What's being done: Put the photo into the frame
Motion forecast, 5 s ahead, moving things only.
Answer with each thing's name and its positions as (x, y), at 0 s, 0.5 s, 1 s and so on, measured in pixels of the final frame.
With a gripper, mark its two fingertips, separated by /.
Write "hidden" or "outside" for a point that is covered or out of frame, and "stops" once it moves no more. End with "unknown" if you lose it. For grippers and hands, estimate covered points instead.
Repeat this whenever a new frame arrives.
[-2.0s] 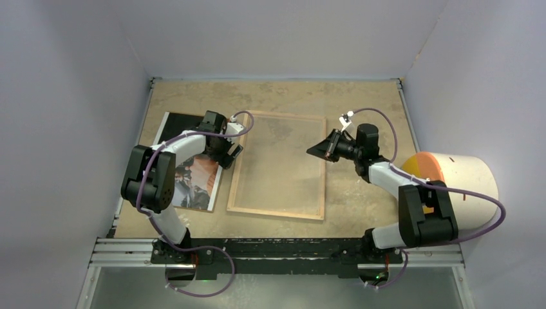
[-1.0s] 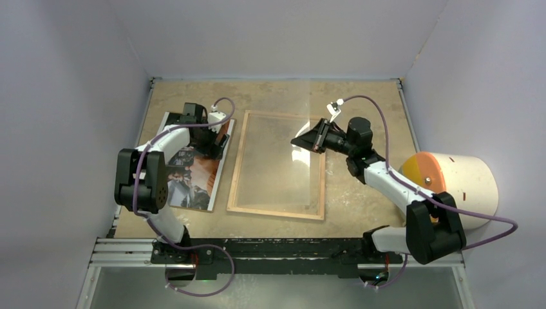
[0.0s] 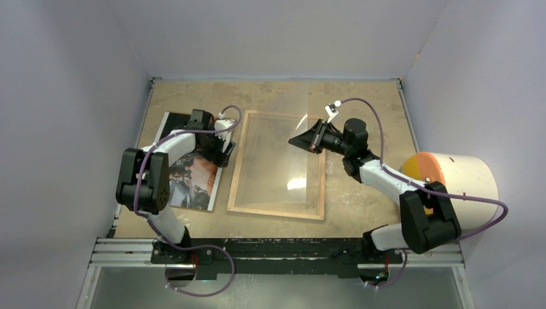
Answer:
clear plastic sheet: (272, 151) (272, 152) (271, 153) (270, 153) (269, 154) (266, 152) (264, 151) (263, 150) (262, 149) (268, 156) (275, 163)
robot's left gripper: (211, 155)/(227, 165) (214, 155)/(230, 166) (215, 155)/(231, 166) (215, 155)/(231, 165) (215, 155)/(231, 166) (215, 155)/(231, 165) (215, 155)/(231, 165) (215, 154)/(231, 165) (215, 154)/(230, 165) (207, 153)/(223, 162) (196, 147)/(214, 154)
robot's right gripper: (289, 141)/(289, 141) (288, 141)/(288, 141) (288, 143)/(288, 143) (285, 144)/(285, 144) (283, 142)/(283, 142) (280, 140)/(280, 140) (275, 139)/(275, 139) (271, 136)/(271, 136) (272, 135)/(272, 135) (277, 132)/(277, 132) (282, 141)/(282, 141)

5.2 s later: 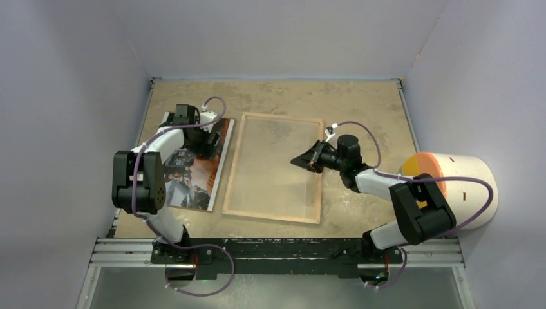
robot's left gripper: (197, 148)/(215, 156) (205, 152)/(221, 161) (204, 152)/(221, 162) (206, 152)/(222, 162) (207, 152)/(223, 162) (208, 152)/(225, 162) (209, 152)/(225, 162) (209, 152)/(225, 162) (209, 152)/(225, 162) (210, 152)/(226, 162) (212, 155)/(228, 166)

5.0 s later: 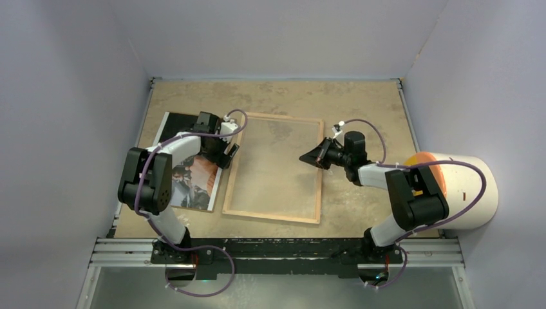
clear plastic sheet: (277, 165) (276, 164) (274, 163) (272, 160) (270, 157) (269, 156) (268, 156) (270, 160) (272, 162) stops
robot's left gripper: (213, 155)/(228, 166) (215, 155)/(230, 166) (217, 156)/(230, 165) (221, 158)/(229, 164) (224, 160)/(230, 164) (226, 163)/(230, 165) stops
robot's right gripper: (300, 157)/(300, 157) (298, 152)/(298, 152) (296, 155)/(296, 155) (292, 152)/(292, 152) (288, 148)/(288, 148) (286, 146)/(286, 146) (285, 148)/(285, 148) (290, 152)/(290, 152) (292, 157)/(292, 157) (295, 159)/(295, 159) (296, 161)/(296, 161)

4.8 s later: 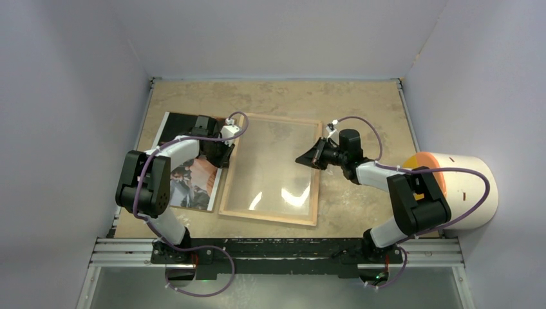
clear plastic sheet: (274, 165) (273, 164) (273, 163) (274, 166) (275, 167) (275, 167) (275, 166) (275, 166) (273, 163) (271, 157) (269, 154)
robot's right gripper: (296, 160)/(296, 160) (296, 160)/(296, 160) (294, 155)/(294, 155) (292, 156)/(301, 162) (293, 157)/(307, 164) (290, 153)/(300, 159) (287, 156)/(297, 162) (292, 158)/(298, 161) (292, 156)/(292, 156) (288, 147)/(288, 147) (284, 146)/(284, 146)

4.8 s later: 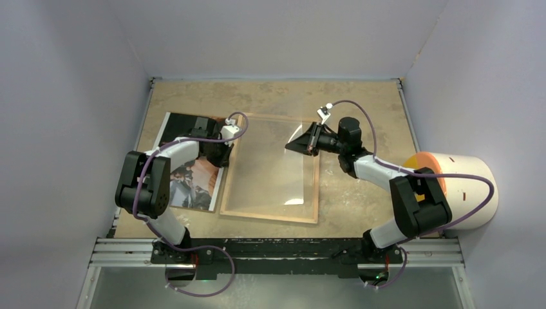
clear plastic sheet: (270, 155) (268, 152) (267, 149) (271, 158) (274, 166) (274, 166) (275, 167) (275, 167) (275, 167) (274, 165) (274, 162)
robot's left gripper: (228, 164)/(229, 165) (228, 164)/(229, 165) (215, 159)/(216, 160) (206, 149)/(207, 149) (211, 158)/(212, 158) (216, 159)/(217, 159) (217, 159)/(218, 159) (217, 159)/(218, 160) (218, 160)/(219, 161) (224, 160)/(225, 161) (226, 159)/(227, 160)
robot's right gripper: (285, 146)/(285, 146) (283, 145)/(283, 145) (280, 135)/(280, 135) (281, 146)/(281, 146) (292, 160)/(292, 160) (297, 161)/(297, 161) (298, 162)/(298, 162) (300, 163)/(300, 163) (301, 162)/(301, 162) (299, 157)/(299, 157) (296, 155)/(296, 155)

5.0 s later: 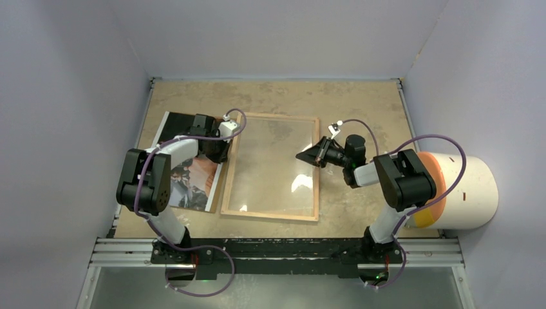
clear plastic sheet: (274, 162) (273, 163) (271, 164) (272, 167) (272, 168) (271, 165) (270, 159) (286, 144) (309, 125) (312, 120) (313, 123)
robot's left gripper: (226, 159)/(227, 160) (226, 159)/(227, 160) (226, 159)/(227, 160) (226, 159)/(227, 160) (226, 159)/(227, 160) (226, 159)/(227, 160) (226, 160)/(227, 160) (230, 167)/(231, 168) (229, 148)/(227, 160) (240, 163)/(233, 171) (239, 163)/(233, 168)
robot's right gripper: (296, 155)/(296, 155) (296, 156)/(296, 156) (293, 158)/(293, 158) (293, 158)/(299, 162) (294, 162)/(307, 166) (292, 160)/(294, 161) (286, 148)/(286, 148) (305, 129)/(305, 129) (326, 102)/(326, 102) (329, 100)/(329, 100) (334, 96)/(334, 96)

